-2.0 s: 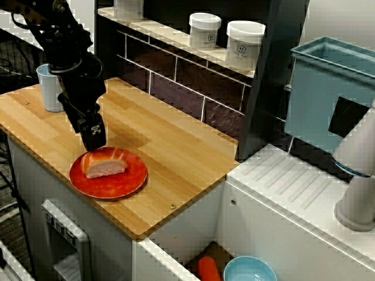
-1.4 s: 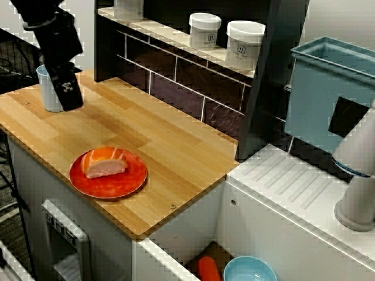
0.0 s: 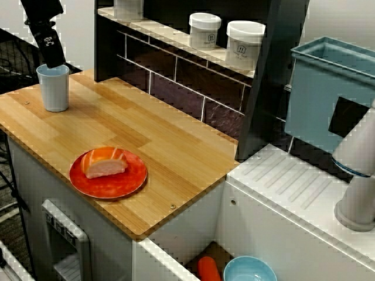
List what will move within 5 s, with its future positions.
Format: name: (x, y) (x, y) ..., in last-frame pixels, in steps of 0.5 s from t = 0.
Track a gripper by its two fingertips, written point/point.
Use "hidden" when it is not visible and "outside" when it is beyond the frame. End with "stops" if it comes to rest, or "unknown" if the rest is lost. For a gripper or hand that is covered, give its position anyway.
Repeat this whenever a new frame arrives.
light blue cup: (54, 88) (54, 88) (54, 88) (58, 89) (71, 93) (91, 99) (110, 108) (128, 117) (139, 123) stops
black robot gripper: (57, 66)/(47, 53) (56, 77)/(46, 64) (60, 89)/(53, 79) (63, 93)/(58, 84) (75, 94)/(70, 86) (94, 100)/(89, 92) (113, 112)/(108, 103) (132, 124)/(127, 116) (144, 130)/(140, 120) (145, 127)/(144, 113) (147, 123)/(148, 106)

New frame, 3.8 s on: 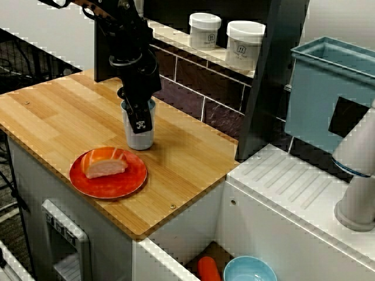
light blue cup: (139, 123) (139, 123) (138, 123) (137, 123) (137, 124) (137, 124) (137, 123) (131, 121) (119, 115) (101, 107) (86, 102)
black robot gripper: (143, 131)/(138, 123) (145, 128)/(142, 116) (146, 125)/(146, 109) (148, 121)/(150, 102) (159, 140)/(166, 118) (169, 167)/(178, 144) (163, 167)/(175, 146) (151, 150)/(163, 131) (136, 135)/(148, 119) (114, 128)/(130, 115) (97, 124)/(114, 111)

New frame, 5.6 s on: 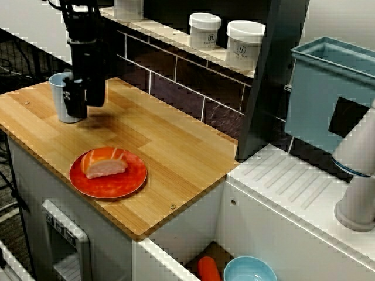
black robot gripper: (77, 118)/(96, 106) (75, 109)/(91, 98) (78, 100)/(93, 90) (84, 89)/(98, 80) (86, 82)/(98, 71) (80, 80)/(76, 67) (64, 67)/(54, 58) (49, 55)/(31, 49) (40, 56)/(20, 50) (34, 61)/(13, 54) (34, 71)/(13, 62)

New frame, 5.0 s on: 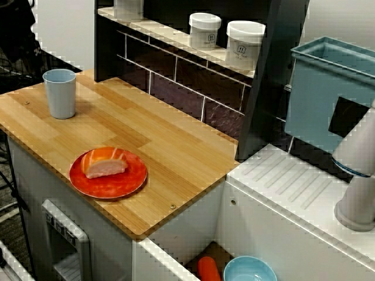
light blue cup: (61, 94) (63, 94) (71, 97) (79, 100) (84, 102) (92, 102) (101, 101) (106, 101) stops
black robot gripper: (34, 71)/(13, 62) (39, 90)/(20, 80) (47, 99)/(28, 88) (55, 107)/(35, 97) (60, 113)/(40, 102) (70, 115)/(51, 104) (83, 117)/(64, 106) (89, 117)/(70, 106) (79, 106)/(59, 96) (80, 99)/(60, 90) (87, 97)/(68, 88)

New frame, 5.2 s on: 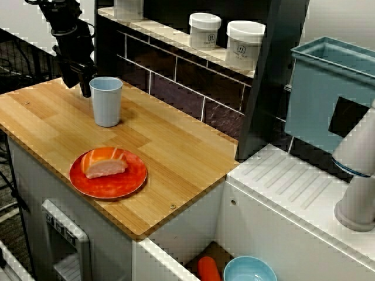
light blue cup: (107, 101) (115, 108) (133, 119) (145, 121) (152, 123) stops
black robot gripper: (90, 96)/(71, 87) (97, 115)/(79, 104) (111, 132)/(92, 118) (121, 138)/(101, 124) (126, 137)/(108, 124) (117, 131)/(99, 118) (97, 128)/(81, 114) (92, 153)/(77, 135) (97, 169)/(84, 148) (106, 172)/(92, 151) (107, 172)/(97, 156)

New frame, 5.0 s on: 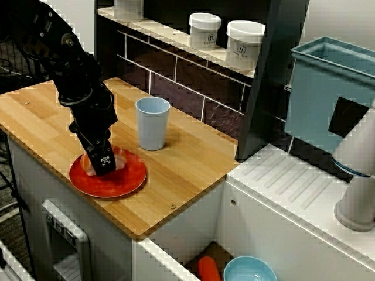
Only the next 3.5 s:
toy salmon sushi: (103, 160) (97, 134) (90, 108) (84, 89) (79, 96) (69, 110) (67, 115) (66, 116)
black robot gripper: (107, 172)/(97, 156) (101, 145)/(89, 129) (95, 118)/(80, 103) (89, 97)/(73, 83) (87, 101)/(70, 90) (88, 107)/(70, 97) (84, 113)/(66, 102) (80, 117)/(62, 105)

